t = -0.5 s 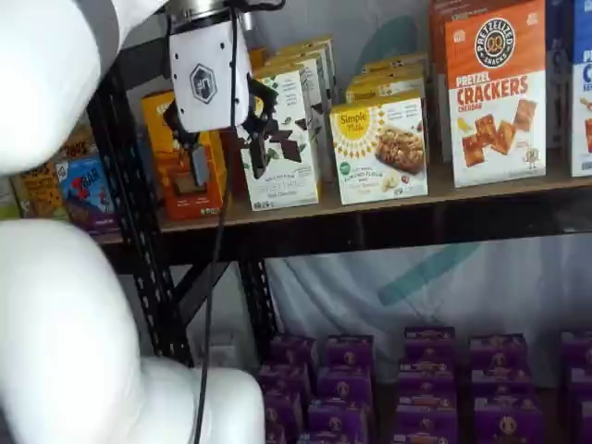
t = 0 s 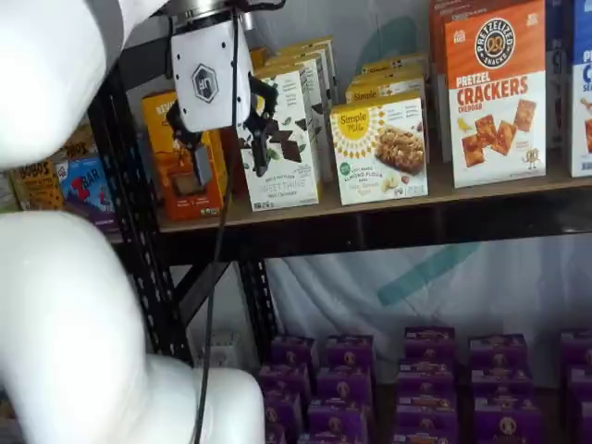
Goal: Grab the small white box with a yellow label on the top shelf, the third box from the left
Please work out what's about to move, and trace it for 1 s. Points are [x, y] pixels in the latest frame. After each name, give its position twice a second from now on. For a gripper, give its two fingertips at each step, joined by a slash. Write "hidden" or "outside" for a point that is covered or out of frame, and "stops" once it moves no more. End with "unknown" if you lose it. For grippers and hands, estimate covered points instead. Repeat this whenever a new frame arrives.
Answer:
gripper: [207, 179]/[260, 173] [247, 162]/[298, 151] [281, 142]/[331, 132]

